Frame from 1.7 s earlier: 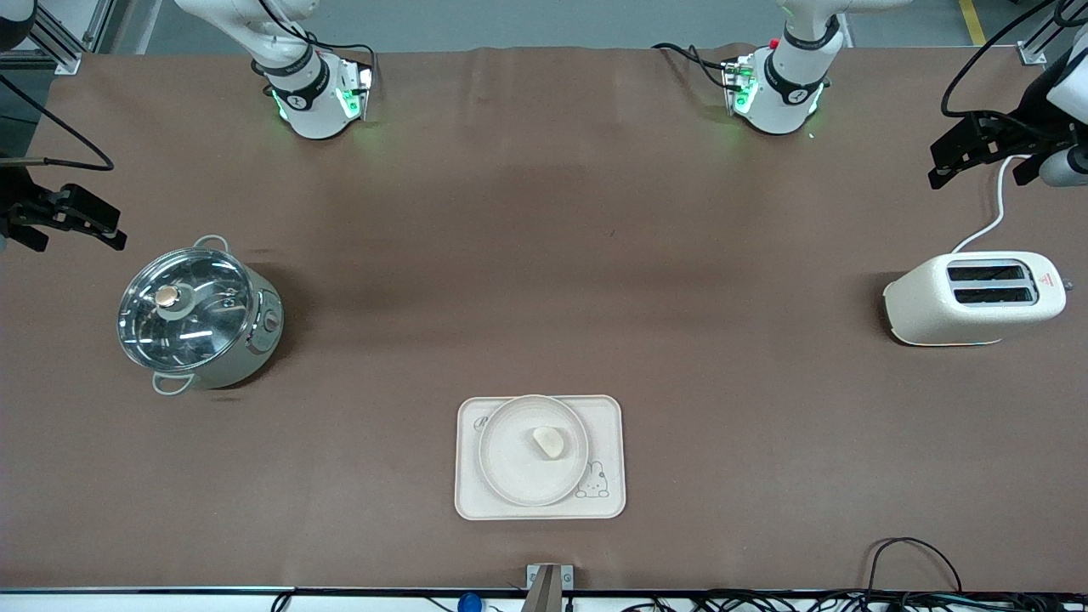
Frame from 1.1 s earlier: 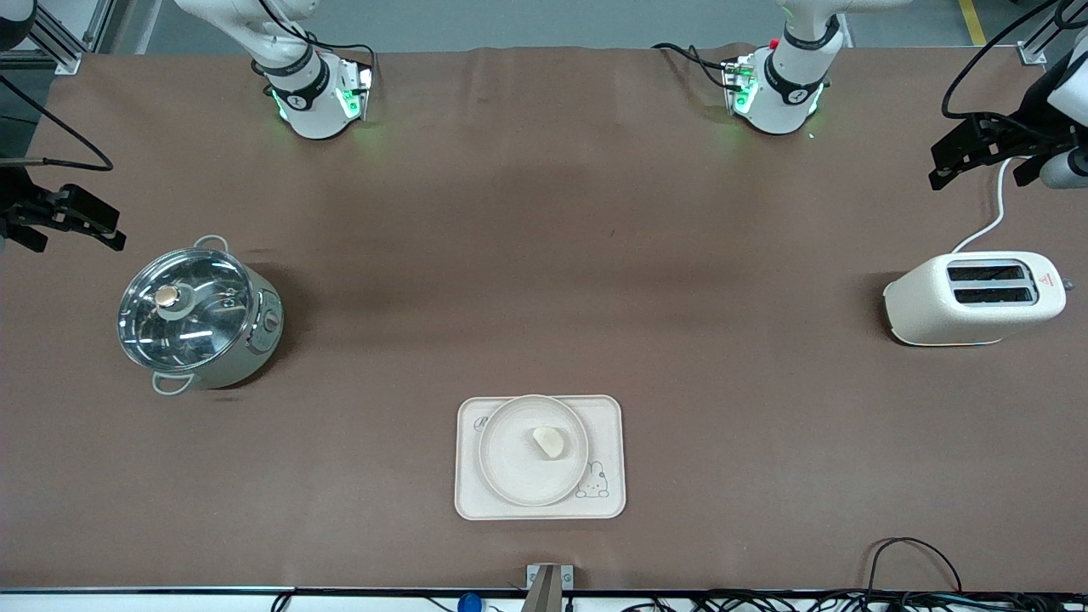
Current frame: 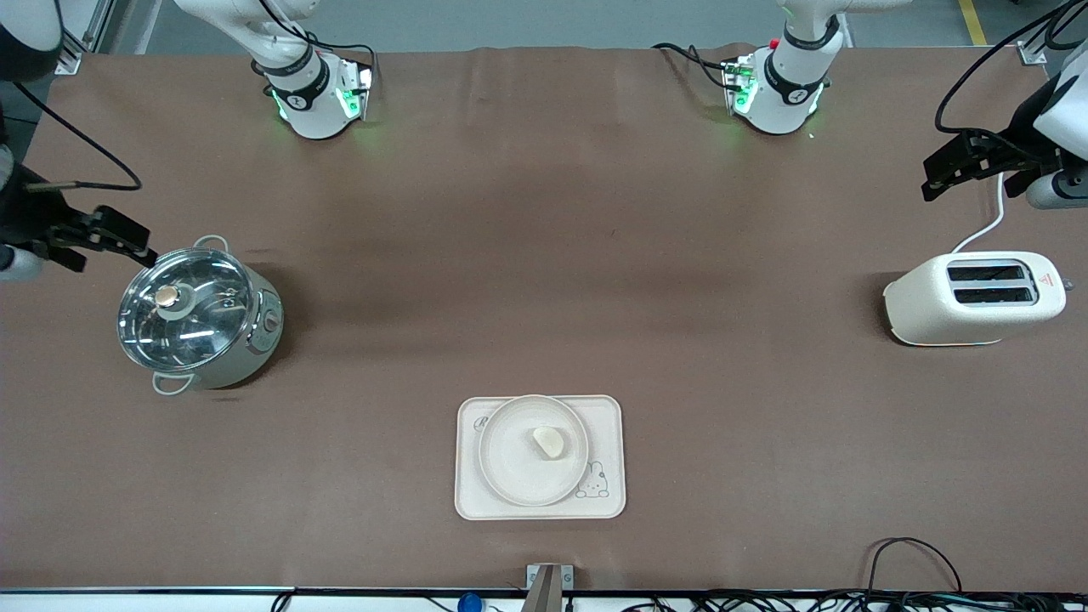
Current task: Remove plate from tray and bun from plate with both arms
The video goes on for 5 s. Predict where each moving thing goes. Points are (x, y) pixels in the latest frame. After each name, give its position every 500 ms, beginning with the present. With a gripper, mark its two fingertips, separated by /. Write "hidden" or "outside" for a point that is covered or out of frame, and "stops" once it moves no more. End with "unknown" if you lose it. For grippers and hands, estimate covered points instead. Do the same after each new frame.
round cream plate: (534, 450) (534, 450) (534, 450) (534, 450) (534, 450) (534, 450) (534, 450) (537, 450) (524, 429) (500, 393) (484, 355)
small pale bun: (549, 442) (549, 442) (549, 442) (549, 442) (549, 442) (549, 442) (549, 442) (553, 440) (541, 418) (517, 383) (501, 346)
robot's left gripper: (927, 195)/(1003, 191) (928, 195)/(1004, 191) (930, 196)/(1006, 191) (934, 195)/(1011, 190) (936, 194)/(1013, 190) (936, 194)/(1013, 190) (936, 194)/(1013, 190) (936, 195)/(1013, 190) (927, 212)/(1002, 208) (852, 291)/(920, 290) (726, 337)/(782, 322)
robot's right gripper: (86, 266)/(152, 262) (218, 326)/(274, 323) (353, 374)/(397, 378) (415, 403)/(456, 411) (449, 418)/(489, 427) (465, 427)/(502, 437) (476, 431)/(503, 438) (487, 435)/(494, 436) (489, 446)/(491, 446) (443, 426)/(445, 427) (435, 341)/(437, 342)

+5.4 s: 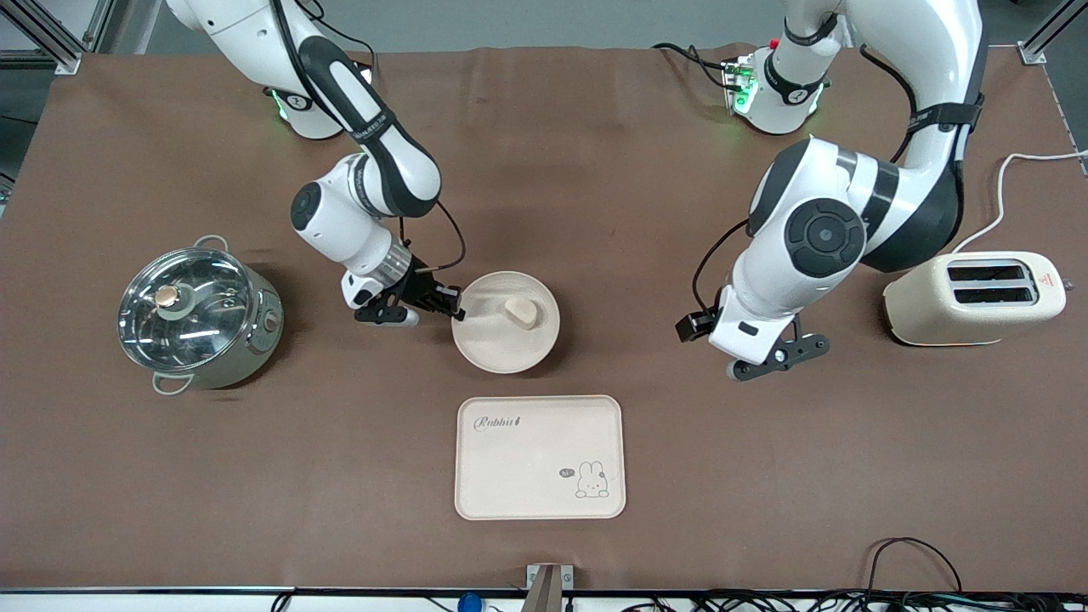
round cream plate: (505, 321) (516, 328) (522, 333) stops
small pale bun: (522, 313) (533, 318) (538, 323) (539, 325) hidden hidden hidden hidden (748, 389) (786, 385) (801, 390)
robot's left gripper: (692, 335)/(745, 317) (651, 349)/(697, 326) (610, 352)/(652, 326) (562, 350)/(597, 321) (529, 341)/(560, 312) (527, 334)/(550, 312) (537, 330)/(543, 324) (616, 382)/(619, 378) (742, 401)/(745, 396) (785, 397)/(795, 385) (794, 421)/(823, 384)
robot's right gripper: (459, 317)/(461, 317) (473, 321)/(475, 321) (474, 327)/(485, 328) (465, 331)/(499, 333) (400, 339)/(435, 338) (269, 330)/(313, 325) (123, 283)/(174, 274) (44, 243)/(112, 238) (45, 248)/(114, 243) (56, 242)/(125, 237) (52, 241)/(121, 237)

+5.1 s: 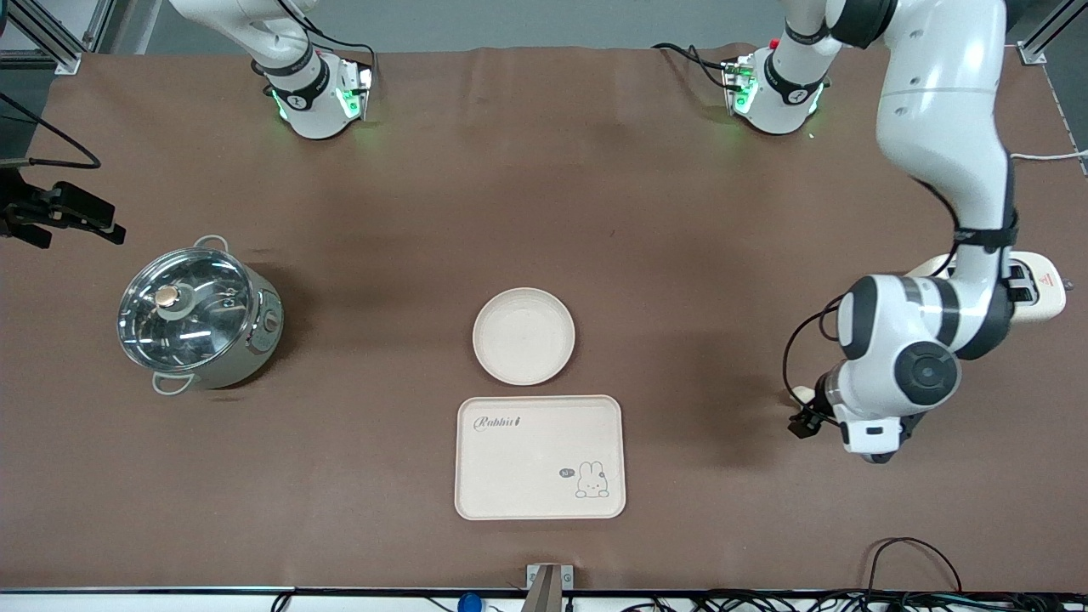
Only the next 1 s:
robot's left gripper: (798, 421)/(827, 384) (817, 421)/(850, 383) (918, 335)/(975, 309)

